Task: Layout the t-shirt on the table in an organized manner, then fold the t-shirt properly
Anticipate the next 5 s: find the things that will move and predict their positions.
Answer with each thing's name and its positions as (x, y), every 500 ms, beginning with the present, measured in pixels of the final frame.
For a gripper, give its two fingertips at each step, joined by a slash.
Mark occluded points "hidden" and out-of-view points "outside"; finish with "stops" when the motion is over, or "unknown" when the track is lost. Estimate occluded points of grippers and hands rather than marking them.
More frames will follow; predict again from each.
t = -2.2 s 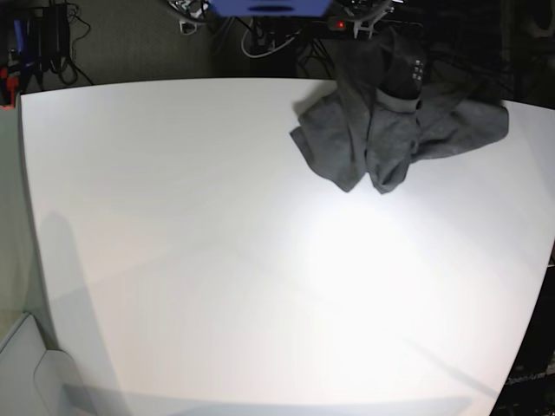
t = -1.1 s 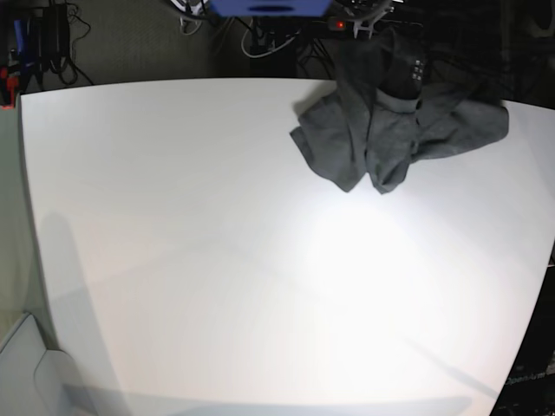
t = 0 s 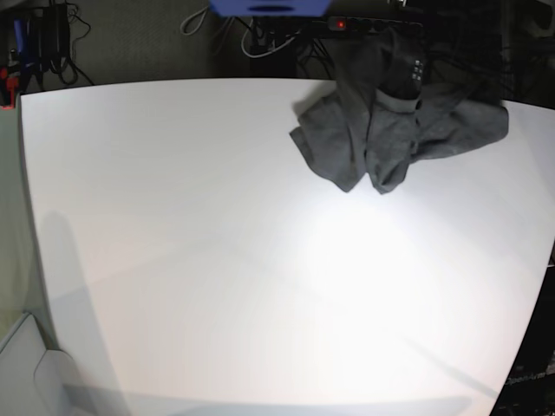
dark grey t-shirt: (391, 120) (391, 120) (391, 120) (391, 120) (391, 120) (391, 120) (391, 120) (391, 120) (390, 121) (385, 136) (392, 179)
robot's left gripper: outside outside outside (437, 37)/(436, 37) (438, 62)/(438, 62) (454, 89)/(423, 85) (433, 111)/(400, 106) (422, 120)/(390, 115) (381, 123)/(378, 123) (374, 187)/(371, 187) (398, 296)/(395, 296)
robot's right gripper: outside outside outside outside (198, 37)/(196, 37) (199, 33)/(197, 34) (199, 34)/(197, 34) (199, 35)/(197, 35) (199, 35)/(197, 35) (199, 38)/(197, 39) (199, 46)/(198, 46)

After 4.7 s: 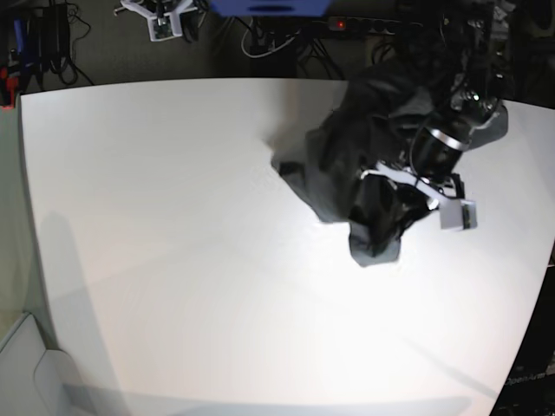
dark grey t-shirt: (382, 149) (400, 199) (408, 240) (388, 285) (321, 291) (304, 263) (294, 247) (287, 240) stops
robot's left gripper: (378, 237)/(376, 237) (427, 348)/(424, 348) outside outside outside (243, 386)/(227, 378) (325, 331)/(284, 313) (448, 244)/(414, 243) (454, 207)/(423, 208) (445, 180)/(414, 180) (438, 175)/(406, 174)
robot's right gripper: (199, 36)/(197, 37) (199, 53)/(197, 53) (199, 63)/(197, 63) (204, 71)/(202, 71) (203, 77)/(202, 77) (203, 78)/(201, 78) (203, 80)/(201, 81) (204, 100)/(194, 102) (205, 142)/(183, 151) (192, 160)/(168, 174) (198, 166)/(175, 181)

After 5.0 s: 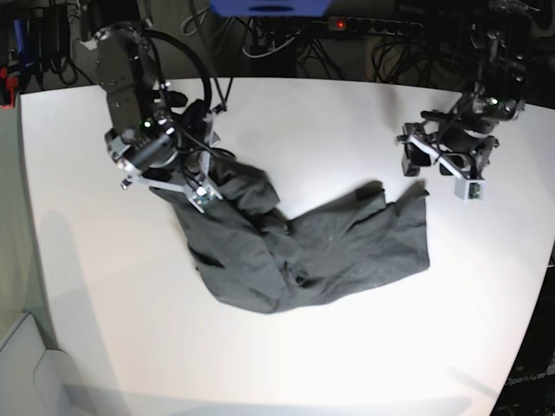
robot's left gripper: (438, 175)/(406, 174) (437, 180)/(405, 179) (437, 181)/(405, 180) (437, 179)/(405, 178) (437, 179)/(405, 178) (437, 181)/(405, 180) (438, 179)/(406, 179) (438, 179)/(406, 179) (438, 181)/(406, 180) (460, 184)/(428, 185) (476, 178)/(445, 180)
robot's right gripper: (198, 166)/(175, 181) (226, 185)/(200, 199) (244, 150)/(217, 163) (259, 92)/(237, 111) (210, 115)/(190, 134) (203, 113)/(184, 134) (190, 82)/(178, 104) (139, 114)/(127, 134) (168, 187)/(146, 207) (275, 242)/(246, 265) (288, 225)/(257, 252)

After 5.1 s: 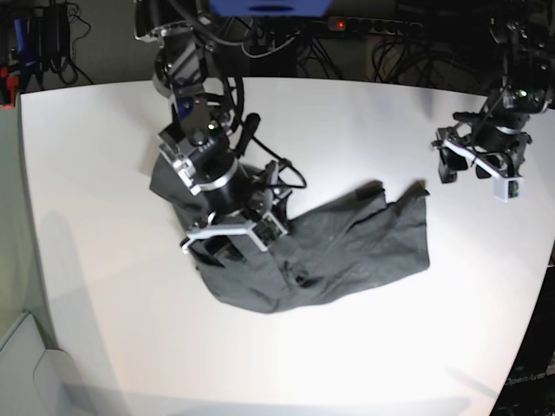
dark grey t-shirt: (287, 240) (287, 240) (287, 240) (286, 243) (272, 267) (272, 273) (274, 272) stops
robot's left gripper: (476, 178)/(445, 181) (477, 179)/(445, 181) (477, 180)/(445, 182) (478, 184)/(446, 187) (490, 186)/(459, 191) (502, 181)/(471, 186) (513, 171)/(482, 177) (515, 177)/(484, 179) (517, 178)/(486, 180) (515, 190)/(484, 193) (450, 214)/(417, 208)
robot's right gripper: (282, 233)/(250, 258) (276, 220)/(247, 243) (257, 222)/(244, 231) (227, 288)/(226, 289) outside outside outside (179, 381)/(178, 382) (189, 375)/(180, 381) (222, 312)/(196, 339) (217, 279)/(191, 307)

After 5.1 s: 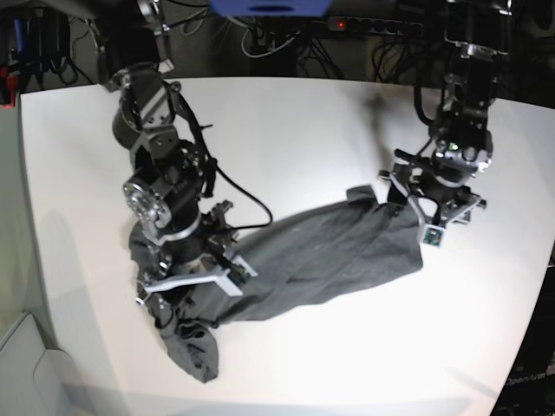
dark grey t-shirt: (276, 270) (276, 270) (277, 269) (285, 271) (298, 277) (299, 277) (299, 277) (299, 277) (299, 277) (300, 278) (307, 273)
robot's left gripper: (434, 222)/(402, 213) (411, 218)/(381, 206) (398, 211)/(396, 210) (427, 295)/(426, 295) (428, 347)/(427, 347) (440, 338)/(414, 339) (428, 296)/(377, 290) (412, 222)/(361, 207) (416, 219)/(364, 215) (396, 214)/(353, 213) (387, 213)/(371, 213)
robot's right gripper: (216, 277)/(190, 305) (205, 278)/(178, 305) (205, 279)/(178, 306) (191, 283)/(163, 308) (194, 257)/(166, 282) (194, 231)/(166, 256) (196, 233)/(168, 258) (195, 237)/(167, 262) (194, 237)/(166, 262) (194, 236)/(166, 261) (186, 235)/(157, 260)

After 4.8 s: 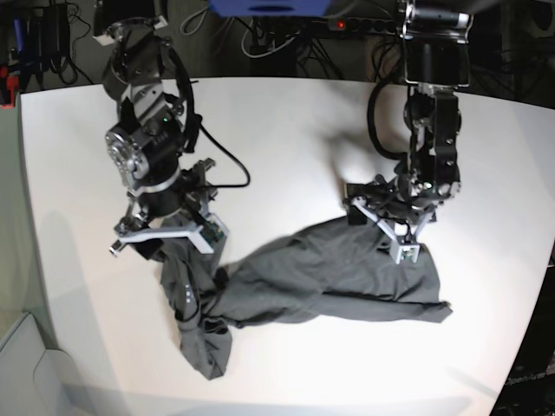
dark grey t-shirt: (300, 278) (317, 266) (357, 237) (361, 233) (365, 230) (367, 228) (366, 228) (362, 230) (353, 234) (357, 214) (359, 198)
robot's left gripper: (393, 216)/(353, 216) (411, 212)/(408, 211) (460, 177)/(458, 176) (462, 156)/(460, 155) (461, 151)/(459, 151) (460, 151)/(457, 151) (456, 150)/(453, 149) (456, 147)/(453, 147) (454, 152)/(452, 152) (483, 161)/(480, 161) (505, 152)/(501, 151)
robot's right gripper: (194, 234)/(166, 259) (188, 239)/(160, 264) (254, 267)/(221, 305) (295, 262)/(272, 303) (294, 264)/(269, 301) (291, 267)/(271, 295) (289, 275)/(277, 291) (267, 283)/(266, 285) (175, 314)/(173, 316) (190, 166)/(189, 168) (204, 146)/(202, 147)

